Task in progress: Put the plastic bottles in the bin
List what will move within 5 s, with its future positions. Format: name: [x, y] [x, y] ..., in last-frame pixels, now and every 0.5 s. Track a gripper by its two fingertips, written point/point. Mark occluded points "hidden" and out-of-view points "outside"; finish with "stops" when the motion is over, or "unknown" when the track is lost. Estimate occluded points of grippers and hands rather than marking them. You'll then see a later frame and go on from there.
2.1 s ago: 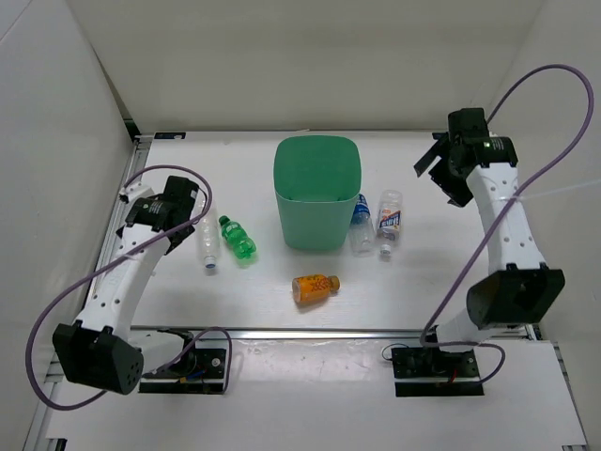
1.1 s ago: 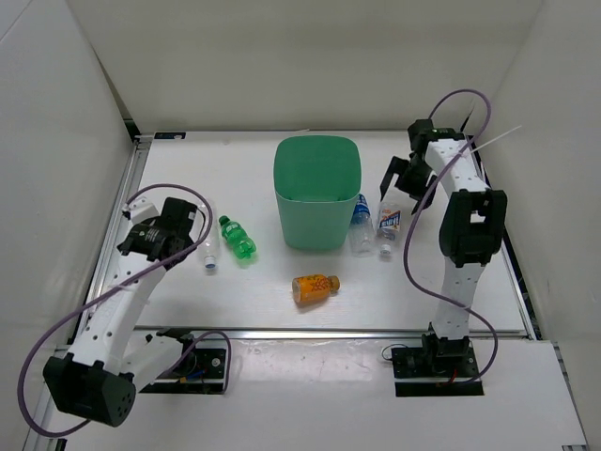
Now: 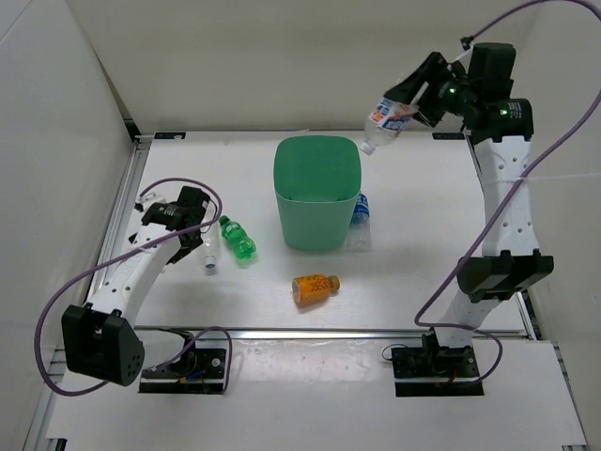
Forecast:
clear bottle with white, blue and orange label: [389, 120] [305, 185] stops
clear bottle with blue label: [360, 221] [360, 221] [360, 221] [360, 221] [362, 222] [383, 180] [375, 132] [329, 143] [323, 183] [322, 189] [322, 189]
robot's left gripper: [153, 268]/[181, 249] [158, 254]/[187, 237] [156, 264]/[185, 246] [159, 270]/[188, 252] [159, 272]/[188, 254] [161, 272]/[190, 255] [165, 269]/[194, 252] [165, 269]/[194, 253] [162, 271]/[192, 254] [162, 269]/[193, 251] [167, 270]/[198, 253]
robot's right gripper: [386, 95]/[401, 109] [317, 132]/[343, 145] [394, 173]/[413, 197] [357, 202]/[378, 219] [356, 217]/[373, 230] [380, 204]/[395, 217] [360, 95]/[374, 106] [324, 136]/[347, 146] [357, 152]/[378, 174] [352, 243]/[363, 276] [321, 258]/[334, 288]

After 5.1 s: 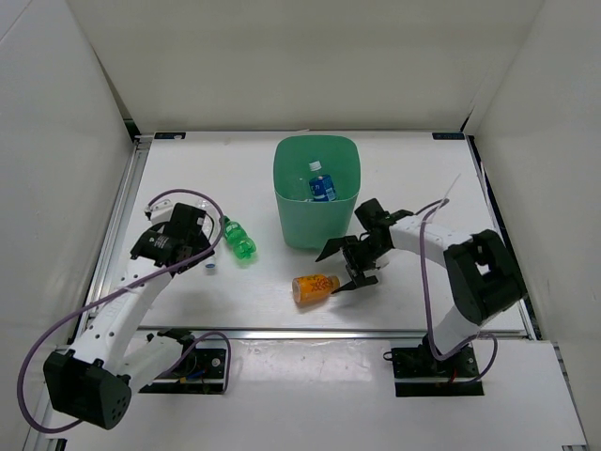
orange bottle: [315, 288] [324, 281] [346, 239] [350, 172] [323, 175] [328, 198] [328, 198] [328, 198] [328, 198] [328, 198] hidden
clear unlabelled bottle: [208, 236] [208, 236] [208, 236] [208, 236] [208, 236] [208, 236] [206, 228] [204, 207] [260, 116] [319, 149] [309, 177]
robot's left gripper: [169, 270]/[200, 253] [172, 272]/[203, 256] [169, 273]/[200, 256] [170, 273]/[201, 257] [172, 261]/[203, 245] [186, 235]/[215, 227] [198, 233]/[220, 227] [186, 203]/[200, 193] [258, 109]/[274, 97] [298, 132]/[333, 125] [188, 180]/[220, 169]
robot's right gripper: [318, 263]/[332, 292] [316, 280]/[325, 297] [351, 238]/[360, 258] [360, 137]/[370, 157] [329, 150]/[353, 172] [372, 142]/[396, 167] [389, 145]/[411, 170] [384, 149]/[405, 173] [384, 167]/[406, 191] stops

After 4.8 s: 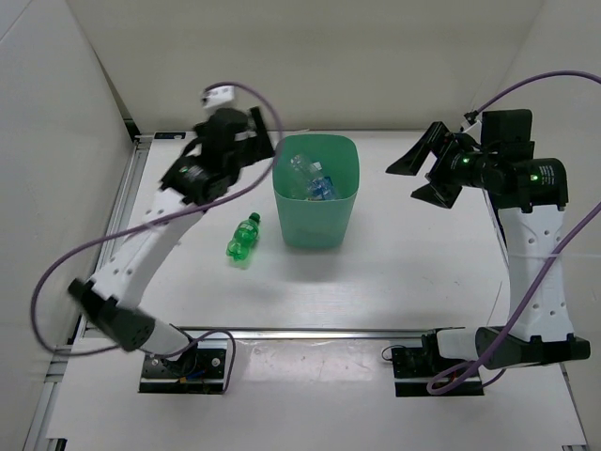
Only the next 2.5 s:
green bottle: [244, 238] [244, 238] [244, 238] [263, 195] [300, 90] [327, 147]
robot's left gripper: [229, 147]/[265, 138] [214, 217]/[242, 213] [231, 234]/[257, 231] [227, 221]/[247, 217] [281, 87]/[303, 84] [296, 150]/[329, 149]

